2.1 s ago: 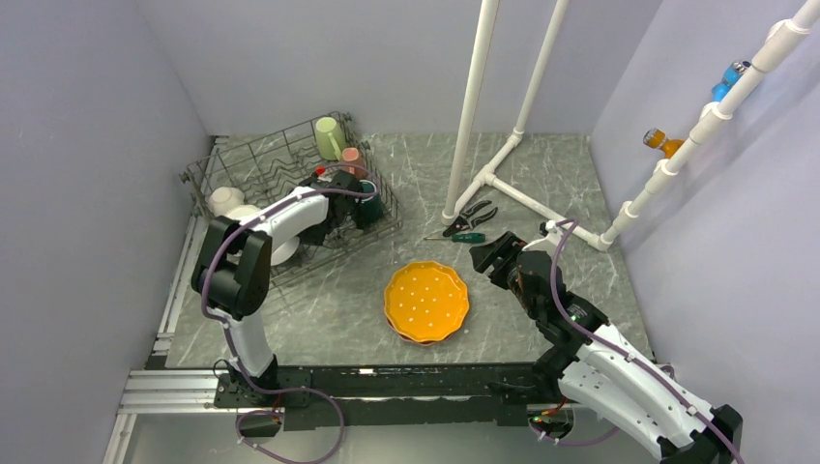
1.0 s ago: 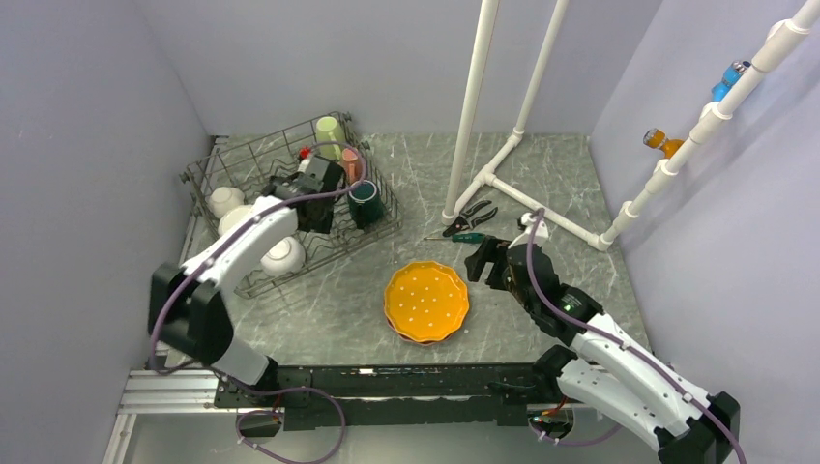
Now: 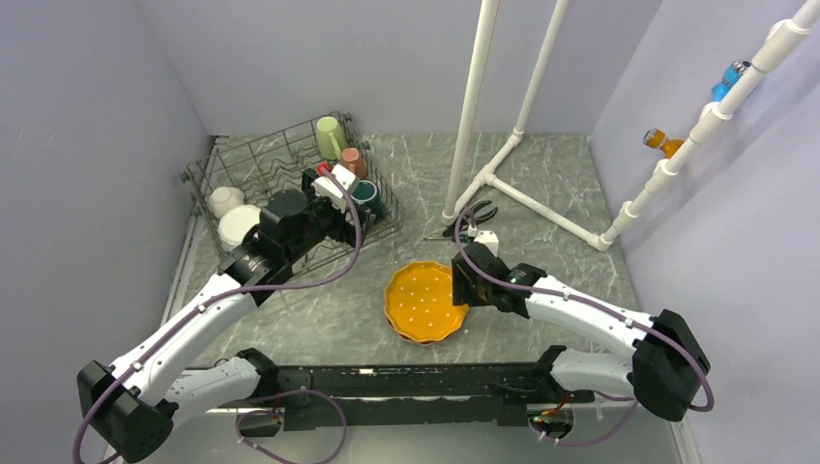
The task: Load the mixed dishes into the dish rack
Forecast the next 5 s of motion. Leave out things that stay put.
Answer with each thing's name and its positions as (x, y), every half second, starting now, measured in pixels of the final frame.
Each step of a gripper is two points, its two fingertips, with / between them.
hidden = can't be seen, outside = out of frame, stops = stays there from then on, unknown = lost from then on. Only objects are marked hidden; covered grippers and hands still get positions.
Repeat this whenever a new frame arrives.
robot's left gripper: (339, 191)/(373, 214) (339, 191)/(373, 215) (346, 191)/(377, 214) (382, 208)/(405, 232) (412, 236)/(428, 268) (415, 241)/(430, 275) (411, 236)/(427, 270) stops
robot's right gripper: (455, 295)/(478, 294) (455, 293)/(467, 292) (464, 288)/(465, 288) (471, 289)/(473, 289) (472, 298)/(473, 298) (475, 298)/(476, 299) (474, 297)/(476, 297) (467, 296)/(477, 298) (459, 303)/(477, 308) (464, 304)/(466, 305) (472, 309)/(473, 310)

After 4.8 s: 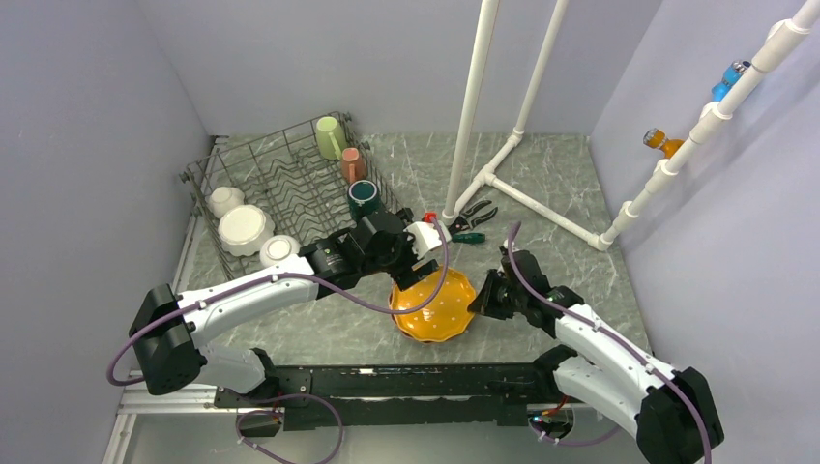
orange dotted plate: (434, 304) (433, 301) (432, 286) (426, 278) (423, 279) (423, 280) (421, 280) (416, 275) stops
robot's left gripper: (409, 236)/(425, 270) (407, 237)/(424, 269) (366, 235)/(393, 243) (373, 280)/(393, 273) (382, 283)/(402, 276) (346, 266)/(379, 270) (363, 245)/(396, 270) (368, 277)/(390, 274) (380, 275)/(393, 271) (373, 269)/(388, 266) (378, 274)/(391, 272)
robot's right gripper: (471, 308)/(471, 308) (471, 305)/(472, 305) (470, 293)/(471, 294) (464, 286)/(465, 286) (462, 286)/(463, 286) (461, 287)/(462, 288) (460, 288)/(461, 288) (454, 281)/(455, 282) stops

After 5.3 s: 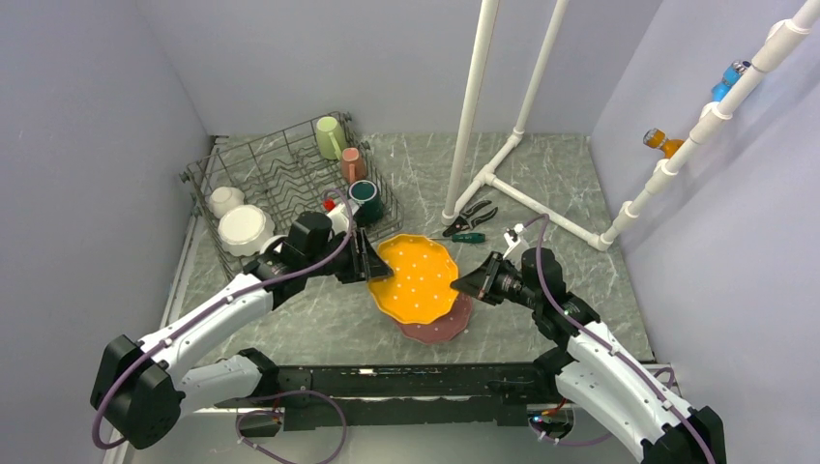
orange dotted plate: (414, 279) (399, 277) (376, 265) (318, 210) hidden hidden hidden hidden hidden hidden hidden
robot's left gripper: (382, 274)/(392, 272) (383, 270)/(387, 269) (352, 258)/(357, 258) (292, 190)/(299, 193) (273, 157)/(279, 162) (283, 168)/(288, 173) (287, 176)/(291, 181) (286, 179)/(291, 185) (285, 183)/(289, 188) stops
robot's right gripper: (452, 284)/(453, 284) (452, 282)/(453, 282) (449, 267)/(460, 269) (450, 270)/(462, 271) (449, 270)/(462, 271) (445, 276)/(458, 279) (444, 277)/(457, 279) stops

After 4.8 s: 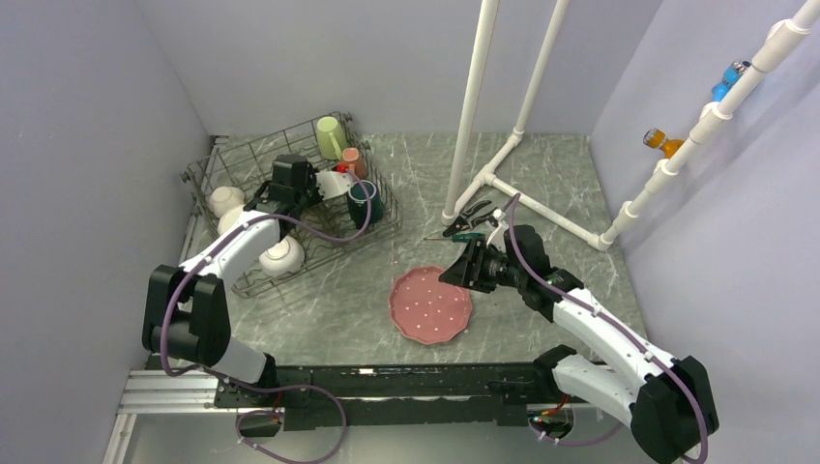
pink dotted plate: (430, 305) (430, 305) (430, 305) (430, 305) (430, 305) (425, 304) (423, 306) (428, 304) (438, 284) (448, 269) (450, 261)
robot's left gripper: (292, 183)/(295, 189) (272, 148)/(289, 175) (268, 144)/(289, 174) (276, 128)/(302, 158) (354, 152)/(389, 178) (370, 171)/(402, 196) (370, 172)/(403, 197) (373, 178)/(405, 200) (381, 190)/(415, 203) (376, 229)/(408, 225) (414, 250)/(431, 246)
robot's right gripper: (440, 278)/(452, 281) (438, 280)/(450, 284) (438, 282)/(450, 286) (448, 286)/(469, 291) (456, 292)/(478, 296) (451, 290)/(460, 292) (459, 297)/(460, 297) (464, 300)/(464, 301) (474, 288)/(475, 289) (486, 276)/(487, 277) (487, 270)/(487, 270)

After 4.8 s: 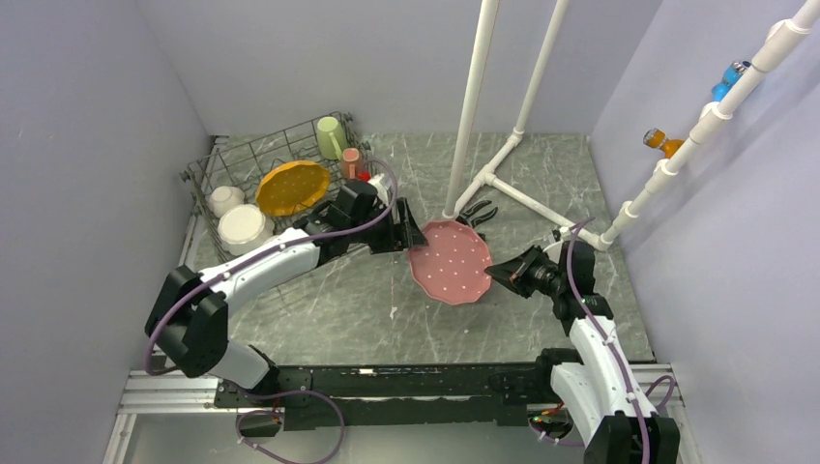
pink dotted plate: (450, 261) (451, 260) (430, 244) (357, 207) (306, 199) hidden hidden hidden hidden hidden hidden
robot's left gripper: (403, 247)/(427, 242) (427, 249)/(429, 248) (412, 224)/(417, 226) (346, 191)/(351, 196) (294, 186)/(298, 192) (287, 188)/(290, 194) (293, 192)/(296, 197) (291, 183)/(295, 188) (297, 190)/(301, 195) (297, 192)/(300, 198) (303, 188)/(307, 194)

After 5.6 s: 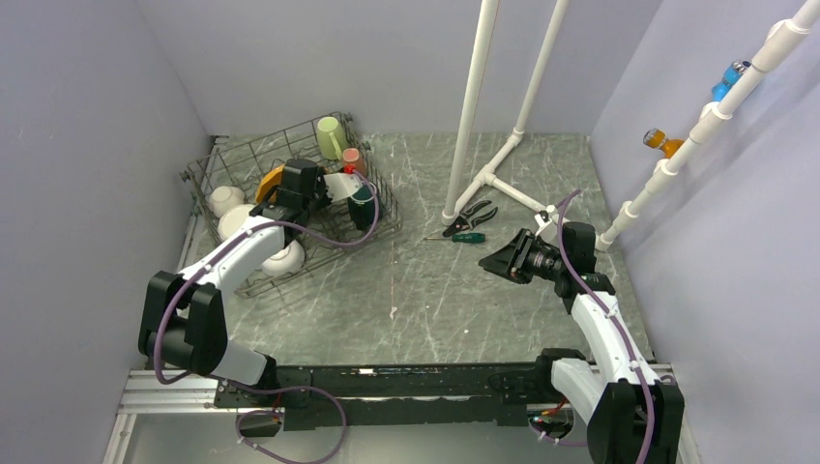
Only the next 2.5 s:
robot's left gripper: (300, 183)/(307, 195) (286, 164)/(300, 183) (272, 150)/(296, 174) (258, 136)/(297, 159) (253, 131)/(303, 149) (188, 154)/(247, 178)
robot's right gripper: (480, 262)/(484, 266) (480, 262)/(484, 266) (481, 262)/(485, 266) (473, 253)/(489, 260) (495, 208)/(533, 210) (574, 181)/(621, 186)

